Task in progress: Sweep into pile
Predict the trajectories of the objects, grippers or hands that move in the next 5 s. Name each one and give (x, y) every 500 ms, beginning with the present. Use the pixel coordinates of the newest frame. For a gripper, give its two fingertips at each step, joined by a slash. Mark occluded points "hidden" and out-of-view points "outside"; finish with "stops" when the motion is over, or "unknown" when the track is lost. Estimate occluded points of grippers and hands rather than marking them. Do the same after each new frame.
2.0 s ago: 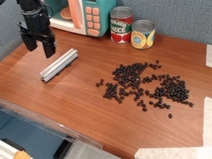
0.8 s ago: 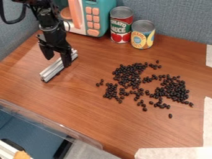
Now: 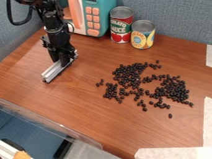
silver metal bar: (60, 66) (66, 67) (93, 63) (138, 76) (163, 91) (188, 106) (204, 113) (189, 95) (177, 88) (147, 82) (117, 76)
black beans: (146, 84) (146, 84) (146, 84) (146, 84) (146, 84) (146, 84) (146, 84) (144, 84) (141, 83) (125, 81) (110, 80)
black robot gripper: (57, 63)/(64, 66) (63, 64)/(71, 68) (91, 60)/(99, 64) (136, 73)/(145, 78) (160, 88)/(170, 93) (185, 102)/(195, 108) (200, 109)/(211, 116) (185, 92)/(195, 97) (173, 85)/(183, 89) (143, 80)/(153, 83) (113, 74)/(123, 77)

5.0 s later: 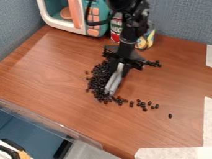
silver metal bar: (117, 76) (100, 74) (93, 73) (119, 69) (145, 65) (165, 66) (170, 65) (155, 65) (132, 64) (117, 64) (108, 65)
black beans: (110, 80) (97, 77) (93, 77) (93, 77) (93, 77) (93, 77) (93, 77) (92, 77) (91, 76) (90, 76) (89, 76)
black robot gripper: (113, 74)/(123, 77) (97, 72)/(105, 75) (90, 71)/(98, 74) (115, 67)/(125, 71) (141, 64)/(151, 67) (161, 65)/(171, 68) (165, 64)/(175, 67) (150, 64)/(159, 67) (127, 63)/(137, 66) (112, 64)/(121, 65) (103, 65)/(112, 67)

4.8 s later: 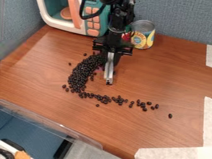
silver metal bar: (111, 64) (103, 67) (112, 61) (143, 64) (182, 94) (182, 110) (181, 114) (151, 105) (122, 97) (109, 92) (107, 88)
black beans: (89, 76) (89, 76) (88, 76) (88, 76) (88, 76) (88, 76) (88, 76) (88, 75) (87, 75) (86, 74) (85, 75)
black robot gripper: (106, 64)/(115, 66) (98, 67)/(108, 68) (107, 61)/(118, 62) (137, 64)/(148, 66) (176, 92)/(189, 97) (176, 108)/(189, 113) (174, 111)/(187, 117) (147, 103)/(158, 108) (120, 95)/(129, 100) (107, 89)/(116, 94) (105, 85)/(113, 90)

